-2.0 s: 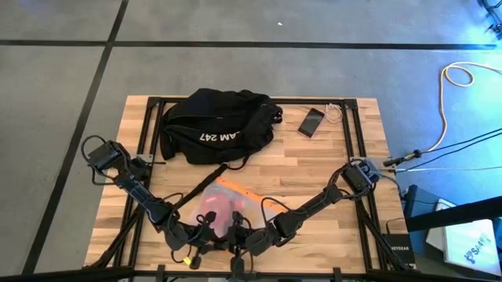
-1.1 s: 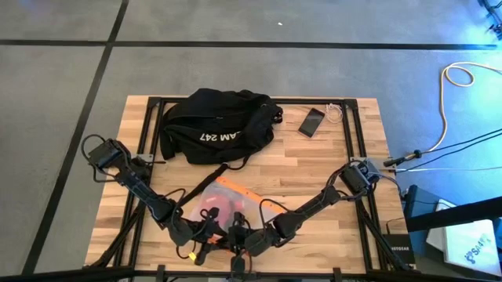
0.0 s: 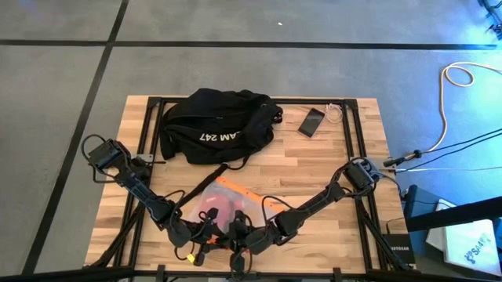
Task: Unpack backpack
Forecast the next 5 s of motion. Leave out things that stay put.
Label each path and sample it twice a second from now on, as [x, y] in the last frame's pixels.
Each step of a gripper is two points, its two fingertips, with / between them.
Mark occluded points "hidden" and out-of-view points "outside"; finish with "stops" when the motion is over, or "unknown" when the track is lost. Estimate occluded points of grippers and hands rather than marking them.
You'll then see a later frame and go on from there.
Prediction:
robot's left gripper: [230, 241]/[228, 248] [229, 241]/[229, 242] [228, 240]/[228, 240] stops
robot's right gripper: [216, 241]/[216, 241] [216, 240]/[216, 240] [215, 241]/[215, 240] [220, 254]/[219, 241] [245, 270]/[242, 250] [246, 255]/[246, 243] [246, 249]/[246, 240] [246, 244]/[246, 242] [248, 245]/[248, 245] [258, 253]/[258, 253] [268, 252]/[268, 252]

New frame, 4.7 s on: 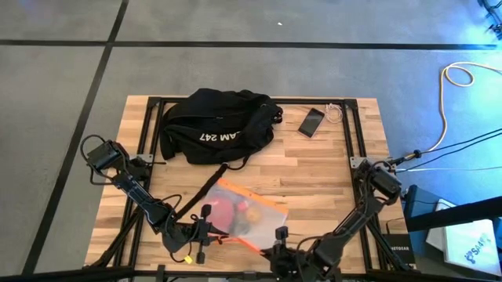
translucent pouch with orange zipper: [242, 215] [247, 215] [253, 215] [263, 212] [272, 210] [279, 207] [284, 204] [284, 204] [273, 201] [258, 205] [257, 206]
robot's left gripper: [228, 236]/[228, 236] [228, 236]/[228, 236] [228, 236]/[228, 236] [228, 236]/[228, 236] [228, 236]/[228, 236] [228, 236]/[228, 236] [228, 235]/[228, 235] [226, 232]/[226, 232] [222, 230]/[222, 230] [218, 232]/[218, 232] [233, 210]/[233, 218]
robot's right gripper: [262, 253]/[262, 253] [272, 252]/[272, 252] [284, 248]/[284, 248] [298, 240]/[298, 240] [310, 232]/[310, 232] [314, 227]/[315, 227] [323, 224]/[323, 224] [321, 225]/[321, 225] [297, 239]/[297, 239] [268, 243]/[268, 242] [269, 235]/[269, 234]

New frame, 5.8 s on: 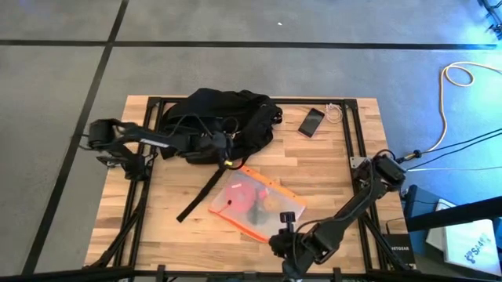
translucent pouch with orange zipper: [256, 206] [268, 210] [281, 222] [279, 214] [286, 189] [275, 161] [264, 150] [265, 148] [272, 154] [273, 167] [259, 170]
black backpack: [220, 127] [225, 136] [232, 161] [233, 165] [234, 166] [234, 166] [234, 166] [234, 166] [234, 166] stops
robot's left gripper: [232, 140]/[234, 147] [241, 161]/[243, 167] [244, 191]/[244, 199] [250, 196]/[250, 204] [253, 183]/[252, 192] [218, 147]/[220, 155] [210, 150]/[210, 162] [212, 137]/[212, 152] [219, 127]/[222, 140] [221, 113]/[227, 126] [219, 111]/[228, 123]
robot's right gripper: [274, 239]/[274, 238] [293, 242]/[293, 241] [309, 221]/[309, 220] [298, 212]/[298, 211] [297, 172]/[298, 171] [287, 138]/[287, 137] [273, 122]/[274, 121] [274, 124]/[275, 123] [284, 130]/[284, 129] [290, 140]/[291, 139] [274, 140]/[274, 139]

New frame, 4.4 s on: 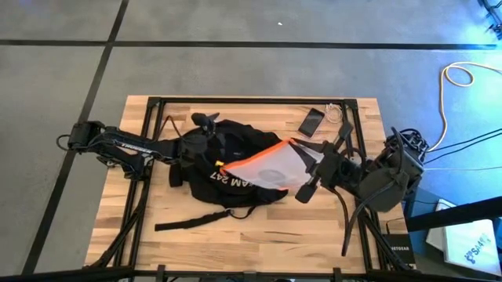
translucent pouch with orange zipper: [276, 166] [262, 169] [248, 172] [234, 157] [246, 155] [250, 154] [252, 154] [253, 154] [255, 152] [256, 149] [256, 146]
robot's left gripper: [220, 114]/[227, 127] [220, 112]/[228, 125] [218, 109]/[227, 122] [214, 106]/[225, 118] [212, 107]/[223, 118] [208, 106]/[220, 118] [214, 124]/[221, 137] [219, 154]/[222, 166] [227, 156]/[227, 172] [242, 159]/[242, 175] [249, 161]/[249, 176]
robot's right gripper: [290, 140]/[290, 139] [281, 137]/[282, 136] [242, 158]/[242, 158] [227, 134]/[227, 134] [236, 130]/[236, 130] [257, 152]/[257, 152] [252, 163]/[252, 158] [249, 188]/[246, 175] [254, 190]/[251, 176] [257, 195]/[255, 185] [254, 204]/[254, 203]

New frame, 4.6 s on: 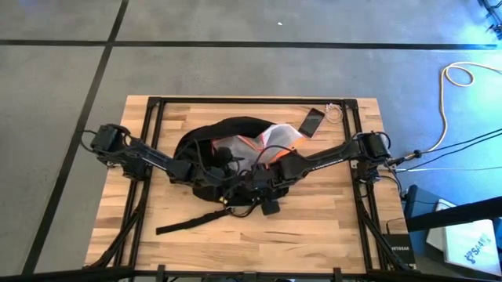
translucent pouch with orange zipper: [256, 149] [256, 145] [256, 142] [255, 143] [254, 144] [253, 146] [250, 148] [245, 151] [230, 158] [218, 159] [222, 163]
black backpack: [236, 161] [235, 158] [234, 155] [233, 157] [233, 158] [233, 160] [232, 162] [229, 166] [220, 172] [214, 179] [212, 181]
robot's left gripper: [245, 160]/[246, 175] [248, 160]/[248, 175] [244, 153]/[245, 167] [247, 176]/[248, 192] [247, 183]/[247, 200] [247, 189]/[247, 205] [248, 192]/[247, 208] [248, 192]/[247, 209] [248, 192]/[247, 209] [247, 187]/[248, 203] [240, 182]/[240, 198]
robot's right gripper: [256, 197]/[255, 190] [254, 206]/[254, 206] [255, 201]/[255, 200] [259, 181]/[259, 173] [253, 179]/[255, 164] [283, 145]/[289, 132] [265, 161]/[267, 146] [256, 162]/[256, 155] [234, 167]/[234, 167] [215, 167]/[215, 167] [222, 170]/[222, 170]

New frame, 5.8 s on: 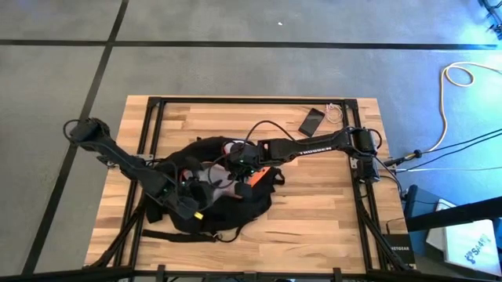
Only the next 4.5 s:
robot's left gripper: [217, 163]/[222, 179] [216, 173]/[217, 190] [217, 176]/[217, 184] [215, 180]/[215, 180] [213, 170]/[213, 170] [209, 178]/[209, 178] [204, 170]/[203, 183] [203, 166]/[203, 181] [201, 174]/[201, 174] [195, 167]/[195, 167]

